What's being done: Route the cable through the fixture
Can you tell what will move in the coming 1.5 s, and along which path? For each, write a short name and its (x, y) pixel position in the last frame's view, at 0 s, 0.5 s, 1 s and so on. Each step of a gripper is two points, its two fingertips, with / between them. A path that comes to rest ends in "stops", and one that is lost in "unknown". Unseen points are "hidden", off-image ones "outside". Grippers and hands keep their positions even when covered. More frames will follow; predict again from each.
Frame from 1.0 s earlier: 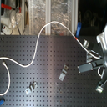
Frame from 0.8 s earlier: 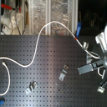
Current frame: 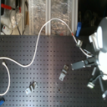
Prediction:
robot's right gripper: (90, 56)/(90, 55) (85, 57)/(85, 56) (87, 59)/(87, 58) (86, 60)/(86, 58)

